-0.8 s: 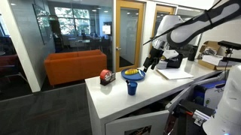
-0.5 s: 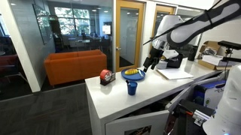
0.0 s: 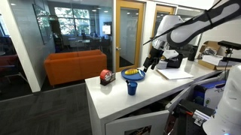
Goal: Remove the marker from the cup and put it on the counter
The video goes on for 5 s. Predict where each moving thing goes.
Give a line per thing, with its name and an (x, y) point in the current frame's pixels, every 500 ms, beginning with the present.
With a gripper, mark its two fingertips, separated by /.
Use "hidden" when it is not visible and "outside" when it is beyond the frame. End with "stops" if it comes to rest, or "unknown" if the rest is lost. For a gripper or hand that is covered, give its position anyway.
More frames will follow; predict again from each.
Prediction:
gripper: (152, 69)/(145, 71) (149, 67)/(143, 70) (145, 67)/(140, 71) (139, 70)/(135, 76) (133, 72)/(128, 78) (129, 73)/(124, 79) (129, 74)/(124, 81) (131, 77)/(126, 84) (130, 77)/(126, 84) (128, 80)/(126, 84) (127, 78)/(126, 80)

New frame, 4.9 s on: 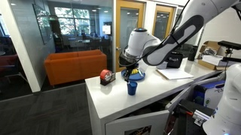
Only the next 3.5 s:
black and white marker: (130, 85) (132, 77) (134, 70) (138, 69) (140, 73) (143, 77) (146, 81) (147, 82)
gripper: (127, 79)/(126, 80) (127, 74)/(126, 75) (132, 62)/(131, 63) (136, 62)/(135, 62) (138, 68)/(137, 69) (141, 72)/(140, 73) (142, 76)/(141, 77) (142, 78)/(141, 79)

